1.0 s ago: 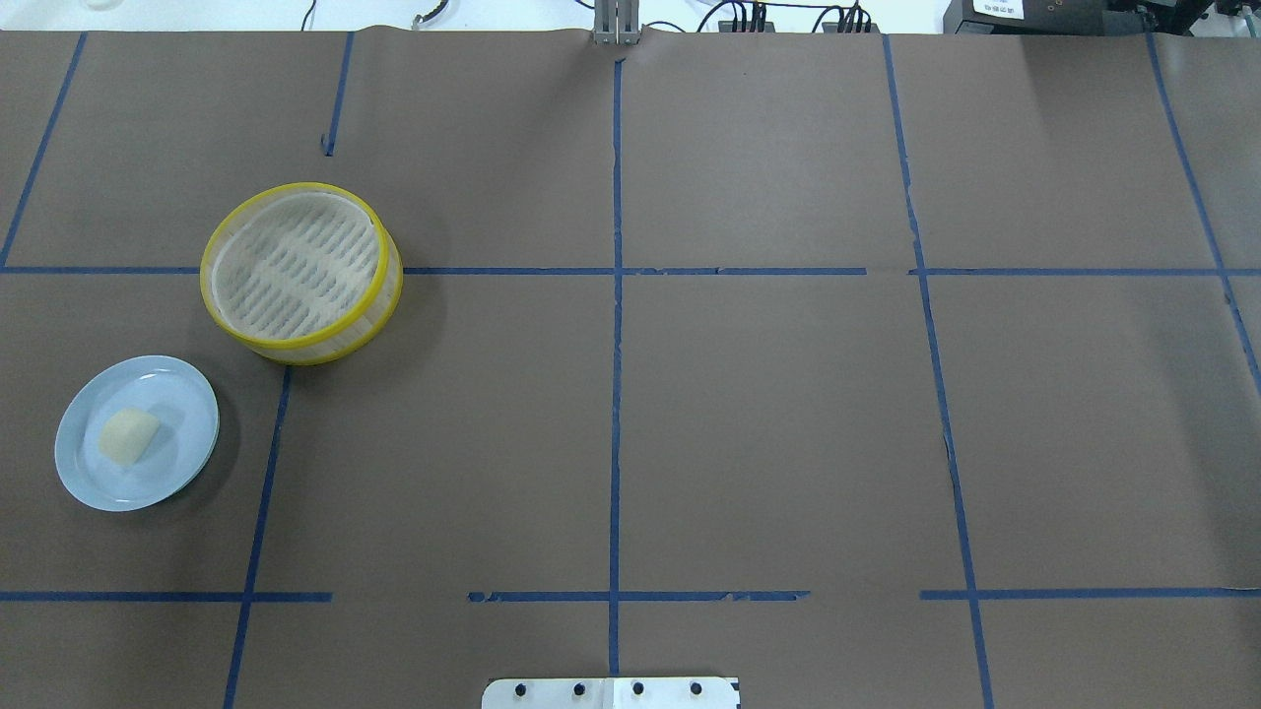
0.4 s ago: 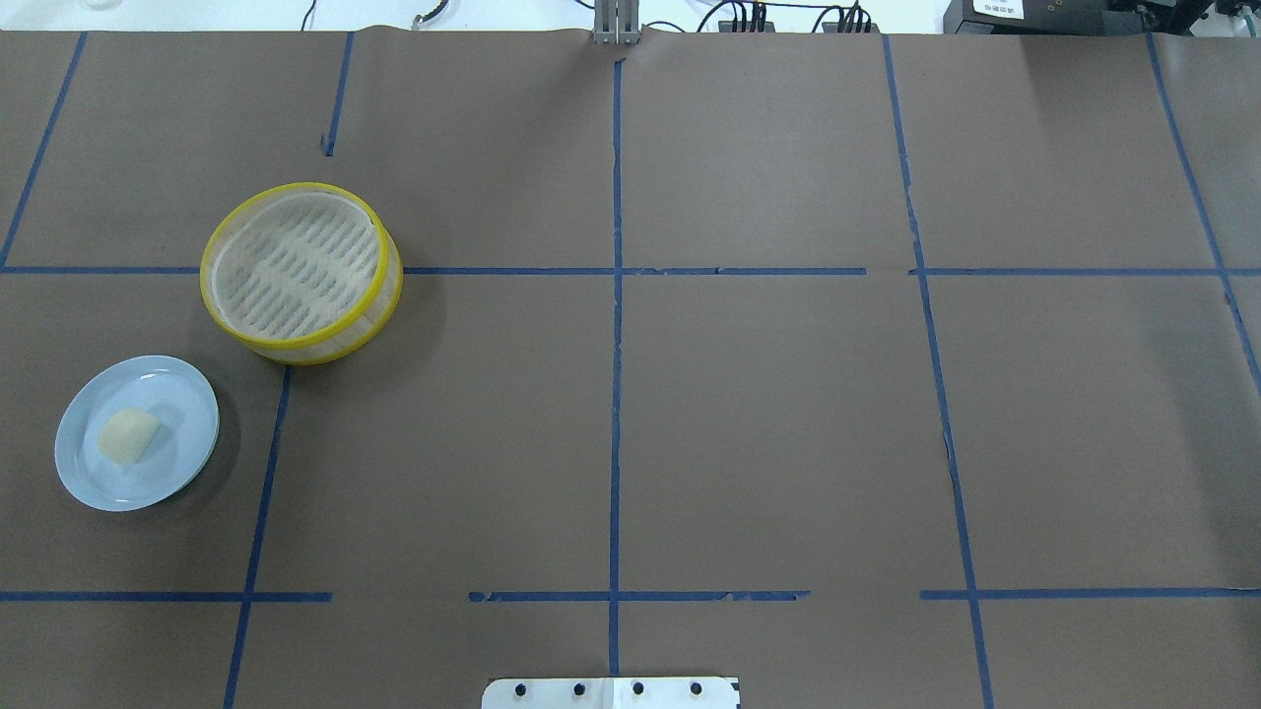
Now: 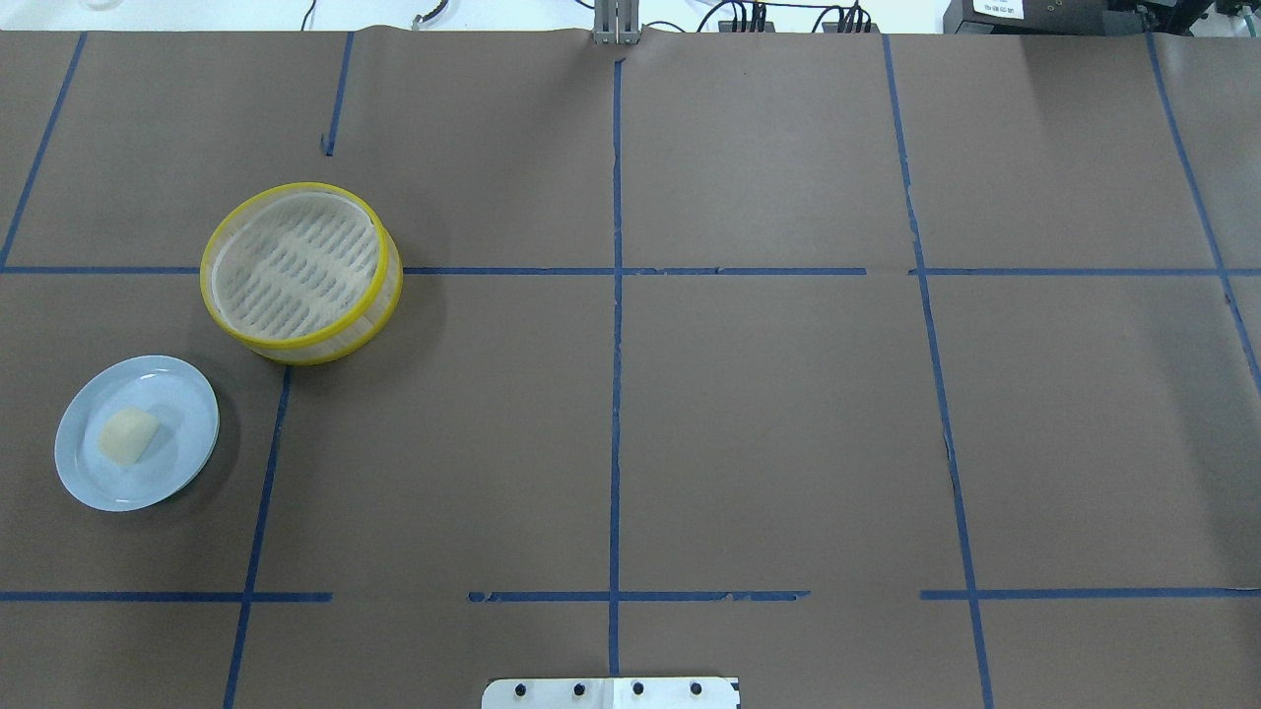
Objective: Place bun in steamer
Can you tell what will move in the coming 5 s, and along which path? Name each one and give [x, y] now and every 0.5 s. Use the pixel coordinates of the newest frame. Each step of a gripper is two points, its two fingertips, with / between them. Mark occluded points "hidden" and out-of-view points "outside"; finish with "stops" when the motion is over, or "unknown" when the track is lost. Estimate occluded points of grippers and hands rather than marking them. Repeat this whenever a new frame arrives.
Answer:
white bun: [128, 435] [128, 435] [128, 435] [128, 435] [128, 435] [128, 435] [130, 437] [147, 402] [196, 315] [246, 271] [282, 281]
black gripper: outside outside outside outside [160, 418]/[152, 430] [158, 426]/[150, 438] [155, 434]/[147, 447] [171, 397]/[163, 411] [218, 308]/[211, 323] [266, 263]/[260, 279] [302, 271]/[296, 289]

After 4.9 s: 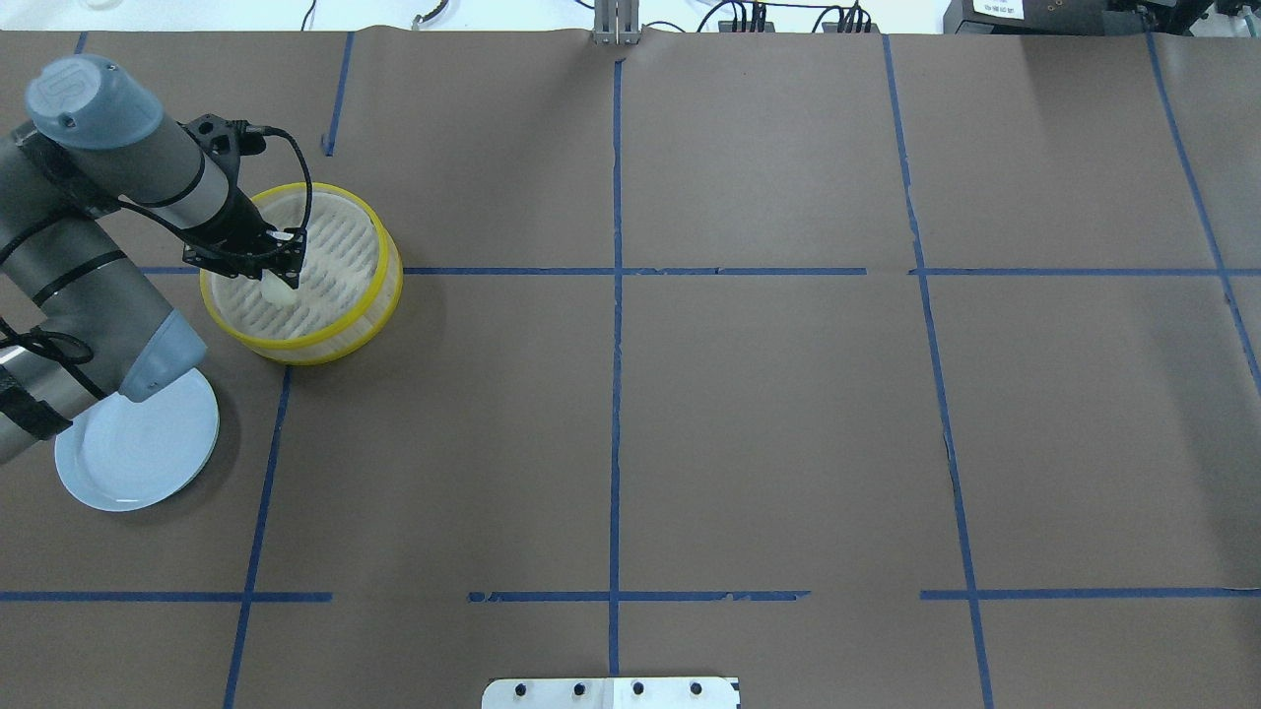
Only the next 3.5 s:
black gripper: [299, 270]/[294, 288] [317, 279]/[313, 296] [322, 235]/[318, 258] [223, 170]/[221, 188] outside outside outside outside

